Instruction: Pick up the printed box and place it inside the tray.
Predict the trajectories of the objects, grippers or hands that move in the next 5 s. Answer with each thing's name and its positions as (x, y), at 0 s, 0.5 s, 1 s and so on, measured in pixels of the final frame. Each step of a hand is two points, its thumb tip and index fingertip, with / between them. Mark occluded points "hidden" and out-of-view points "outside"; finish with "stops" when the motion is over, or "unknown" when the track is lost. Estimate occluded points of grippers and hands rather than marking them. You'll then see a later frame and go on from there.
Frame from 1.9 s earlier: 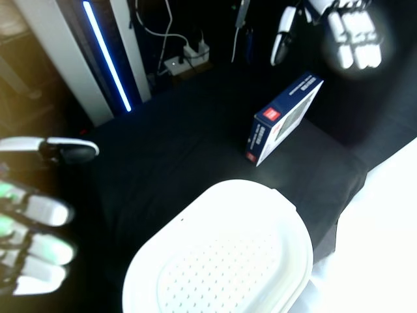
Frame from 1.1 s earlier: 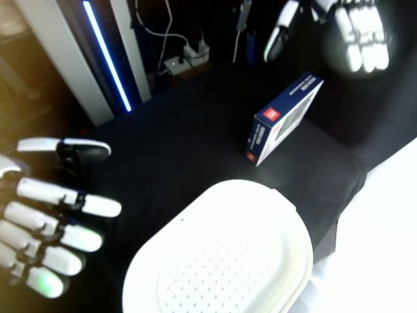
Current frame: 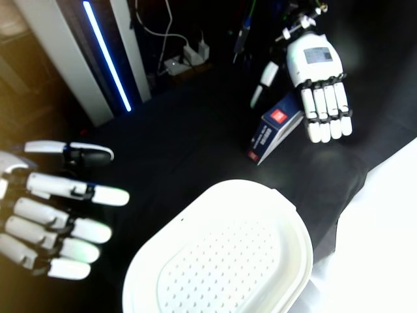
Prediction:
printed calculator box: (287, 119) (283, 118) (280, 117) (271, 112) (265, 110) (267, 100) (254, 95) (248, 96) (246, 95) (244, 96) (241, 98)
left robot hand: (113, 156)/(128, 198) (113, 154)/(126, 198) (113, 152)/(123, 198) (143, 132)/(166, 167) (162, 118)/(194, 164) (180, 105)/(219, 153) (194, 95)/(236, 142) (201, 98)/(252, 155) (208, 106)/(257, 151) (210, 109)/(254, 143) (211, 111)/(251, 136)
right robot hand: (252, 107)/(315, 142) (259, 106)/(301, 134) (266, 104)/(287, 127) (259, 93)/(274, 119) (253, 80)/(268, 111) (251, 70)/(275, 109) (240, 67)/(261, 114) (236, 68)/(257, 119) (236, 68)/(261, 117) (229, 68)/(277, 128) (223, 67)/(292, 140)

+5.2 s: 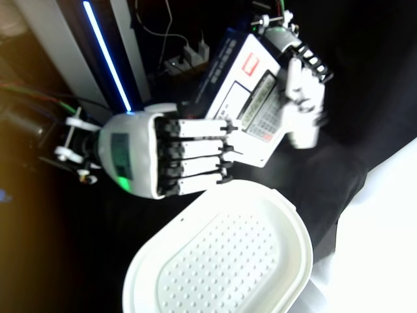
printed calculator box: (240, 99) (242, 106) (231, 118) (230, 143) (227, 177) (227, 202) (216, 228) (205, 256) (195, 260) (198, 271) (200, 281)
left robot hand: (212, 112)/(250, 132) (212, 115)/(248, 134) (189, 127)/(223, 146) (201, 139)/(236, 148) (205, 161)/(240, 176) (207, 182)/(239, 197) (202, 207)/(231, 220) (203, 218)/(238, 227) (199, 218)/(229, 222) (203, 215)/(252, 207) (207, 212)/(275, 192)
right robot hand: (220, 67)/(298, 145) (200, 69)/(356, 123) (228, 55)/(387, 95) (249, 60)/(404, 78) (252, 61)/(401, 79) (250, 60)/(396, 83) (248, 64)/(388, 88) (248, 65)/(382, 91) (245, 65)/(376, 95) (245, 66)/(374, 96) (245, 67)/(372, 97)

